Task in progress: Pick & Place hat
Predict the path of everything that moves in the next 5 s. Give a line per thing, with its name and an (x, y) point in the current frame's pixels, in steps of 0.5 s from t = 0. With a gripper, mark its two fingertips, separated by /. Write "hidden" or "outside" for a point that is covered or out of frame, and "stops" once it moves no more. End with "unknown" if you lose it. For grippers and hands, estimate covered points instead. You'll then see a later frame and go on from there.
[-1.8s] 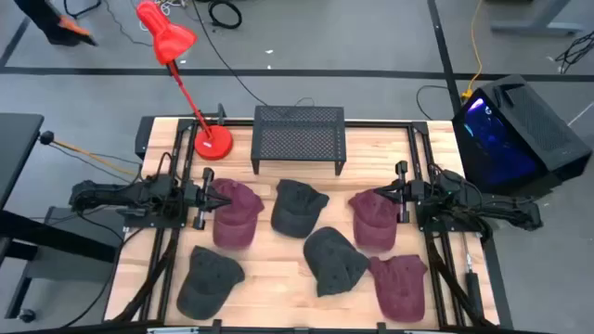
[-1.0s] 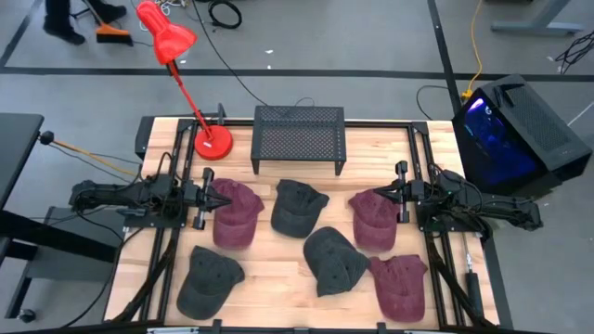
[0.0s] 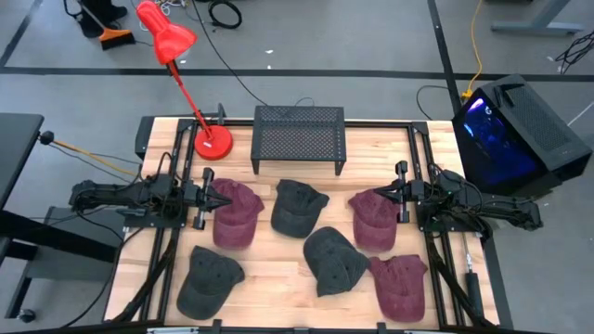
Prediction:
robot's right gripper: (374, 191)/(374, 191) (374, 191)/(374, 191) (374, 191)/(374, 190) (374, 191)/(374, 191) (374, 191)/(374, 191) (374, 191)/(374, 190) (374, 191)/(374, 191) (377, 189)/(376, 188) (393, 178)/(393, 178) (419, 163)/(418, 163) (439, 149)/(438, 149)

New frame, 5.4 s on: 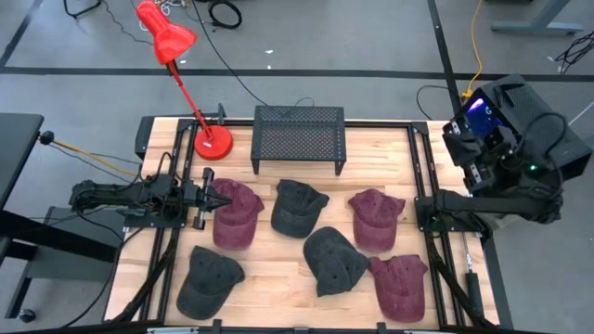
robot's right gripper: (443, 133)/(443, 133) (432, 127)/(432, 126) (401, 149)/(401, 148) (393, 157)/(393, 157) (389, 165)/(389, 165) (388, 174)/(388, 173) (389, 185)/(389, 181) (388, 193)/(389, 184) (383, 191)/(385, 179) stops

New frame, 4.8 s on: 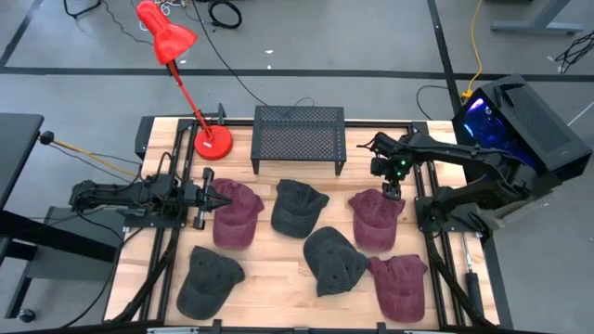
maroon baseball cap: (375, 219) (375, 219) (375, 219) (375, 219) (376, 218) (377, 217) (376, 215) (372, 212) (369, 208) (371, 198) (371, 183)
robot's right gripper: (383, 192)/(384, 181) (381, 191)/(387, 183) (378, 195)/(387, 189) (376, 197)/(385, 192) (376, 198)/(383, 193) (379, 197)/(381, 196) (372, 194)/(374, 193) (371, 186)/(372, 185) (374, 181)/(376, 180) (377, 175)/(379, 174) (383, 170)/(384, 169)

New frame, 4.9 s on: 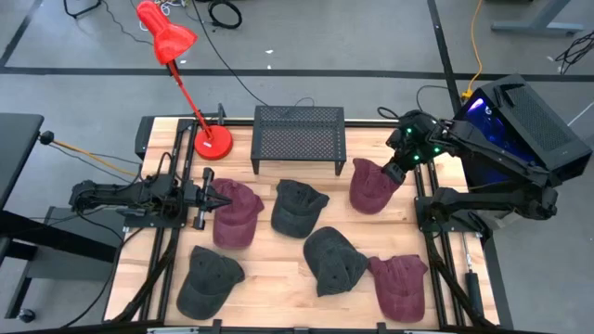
maroon baseball cap: (373, 186) (361, 173) (348, 160) (338, 147) (330, 136) (324, 128) stops
robot's right gripper: (381, 171)/(382, 170) (385, 161)/(386, 159) (372, 143)/(372, 141) (346, 125)/(346, 123) (333, 112)/(333, 110) (327, 104)/(328, 102) (322, 98)/(323, 97) (320, 97)/(321, 95) (321, 95)/(322, 92) (319, 97)/(324, 90) (319, 95)/(326, 85)

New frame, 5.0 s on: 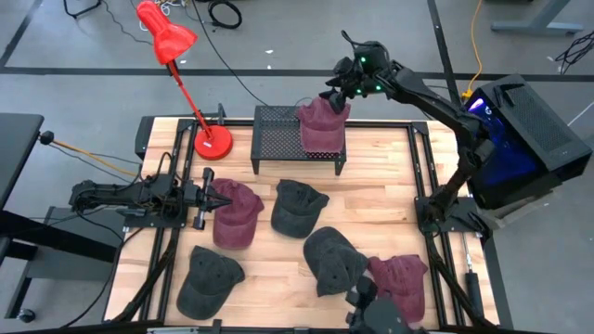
robot's right gripper: (319, 95)/(326, 85) (327, 127)/(329, 114) (340, 187)/(336, 173) (366, 229)/(359, 215) (386, 244)/(381, 231) (394, 259)/(388, 248) (396, 266)/(389, 254) (399, 270)/(392, 259) (398, 269)/(395, 264) (392, 268)/(392, 268) (393, 267)/(393, 267)

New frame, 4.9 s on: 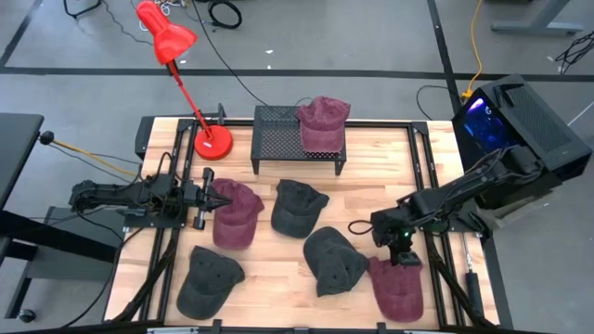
maroon baseball cap: (396, 288) (394, 272) (392, 256) (388, 240) (379, 221) (360, 191) (341, 157) (326, 135) (322, 122) stops
robot's right gripper: (393, 267)/(393, 267) (401, 263)/(401, 263) (402, 252)/(402, 252) (401, 234)/(401, 234) (392, 213)/(392, 213) (373, 179)/(373, 179) (354, 141)/(354, 141) (335, 117)/(335, 117) (332, 105)/(332, 105) stops

